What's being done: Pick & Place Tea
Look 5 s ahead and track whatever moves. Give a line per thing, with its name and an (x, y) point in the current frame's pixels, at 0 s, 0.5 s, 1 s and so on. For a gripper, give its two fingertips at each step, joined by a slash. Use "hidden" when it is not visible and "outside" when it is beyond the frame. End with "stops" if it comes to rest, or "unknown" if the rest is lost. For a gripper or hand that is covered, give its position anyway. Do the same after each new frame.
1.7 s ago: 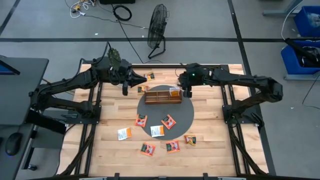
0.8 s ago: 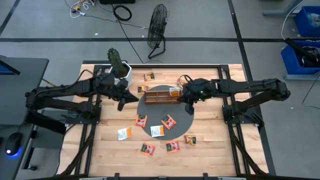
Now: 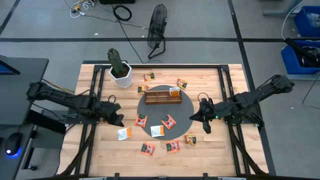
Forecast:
white and orange tea packet: (125, 134) (125, 134) (125, 134) (125, 134) (128, 132) (134, 131) (141, 130) (149, 124) (156, 114) (160, 115) (163, 114)
robot's left gripper: (123, 127)/(124, 127) (116, 133)/(121, 133) (116, 138)/(123, 137) (120, 140)/(125, 140) (122, 139)/(124, 139) (127, 138)/(127, 138) (136, 136)/(136, 137) (142, 129)/(142, 129) (148, 116)/(148, 116) (154, 118)/(154, 118) (155, 114)/(155, 114)
robot's right gripper: (190, 119)/(190, 119) (190, 118)/(190, 118) (191, 117)/(191, 117) (191, 117)/(191, 117) (191, 117)/(191, 117) (191, 117)/(191, 117) (188, 116)/(188, 116) (186, 113)/(186, 113) (182, 106)/(182, 103) (174, 106)/(173, 102) (164, 108)/(164, 104)

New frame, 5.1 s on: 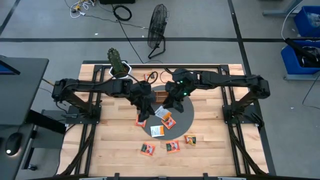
white and orange tea packet: (163, 114) (163, 112) (163, 112) (166, 107) (171, 95) (174, 92) stops
robot's left gripper: (154, 114)/(154, 114) (155, 113)/(155, 113) (155, 112)/(155, 112) (157, 108)/(158, 109) (162, 98)/(162, 101) (162, 96)/(162, 99) (146, 95)/(147, 98) (142, 94)/(142, 97) (139, 87)/(139, 89) (138, 85)/(139, 87) (138, 84)/(139, 86)
robot's right gripper: (163, 108)/(163, 104) (163, 110)/(162, 106) (162, 109)/(162, 108) (167, 105)/(167, 105) (171, 93)/(171, 93) (178, 91)/(178, 91) (178, 96)/(178, 96) (176, 91)/(176, 91) (178, 90)/(178, 90) (175, 92)/(175, 92) (175, 91)/(175, 90)

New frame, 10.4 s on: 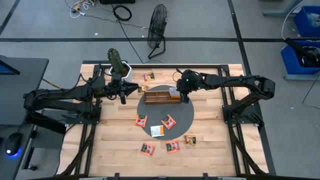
robot's left gripper: (139, 85)/(139, 86) (138, 84)/(139, 86) (138, 84)/(139, 85) (139, 92)/(139, 93) (140, 103)/(140, 104) (146, 118)/(147, 119) (150, 124)/(153, 125) (149, 125)/(153, 126) (150, 126)/(154, 127) (150, 128)/(154, 130) (151, 129)/(154, 131)
robot's right gripper: (177, 91)/(177, 91) (179, 90)/(179, 89) (179, 92)/(180, 88) (177, 109)/(178, 107) (177, 121)/(177, 121) (185, 136)/(185, 136) (193, 140)/(193, 140) stops

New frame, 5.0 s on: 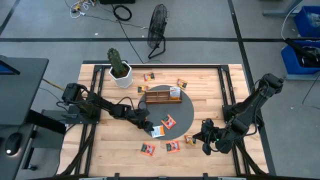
white and orange tea packet: (158, 132) (158, 131) (158, 131) (159, 132) (160, 132) (162, 132) (164, 134) (165, 136) (170, 138) (171, 136) (172, 134)
robot's left gripper: (151, 129)/(154, 131) (150, 127)/(154, 129) (150, 127)/(154, 129) (152, 129)/(155, 130) (153, 129)/(155, 130) (156, 127)/(156, 127) (161, 130)/(161, 130) (163, 133)/(163, 133) (167, 134)/(167, 134) (170, 132)/(170, 132) (170, 130)/(170, 130)
robot's right gripper: (193, 137)/(193, 137) (193, 137)/(193, 137) (193, 137)/(193, 137) (194, 136)/(194, 136) (194, 136)/(194, 136) (194, 136)/(194, 136) (190, 133)/(191, 132) (181, 129)/(181, 124) (175, 130)/(174, 124) (172, 133)/(170, 128) (173, 133)/(173, 133)

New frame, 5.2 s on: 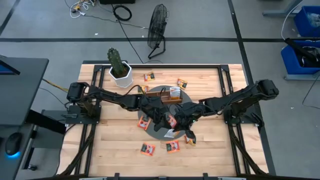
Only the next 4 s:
white and orange tea packet: (172, 133) (177, 120) (187, 91) (182, 86) (179, 83) (178, 82) (176, 82) (174, 84) (173, 89)
robot's left gripper: (171, 128)/(171, 128) (173, 110)/(173, 113) (171, 89)/(171, 92) (172, 85)/(172, 88) (171, 82)/(171, 85) (171, 83)/(171, 86) (171, 84)/(171, 86) (170, 87)/(170, 87) (166, 92)/(166, 92)
robot's right gripper: (173, 132)/(173, 132) (179, 118)/(179, 118) (190, 90)/(190, 90) (184, 84)/(184, 84) (181, 83)/(181, 83) (182, 82)/(182, 82) (178, 83)/(178, 83) (179, 84)/(179, 83) (189, 84)/(190, 81)

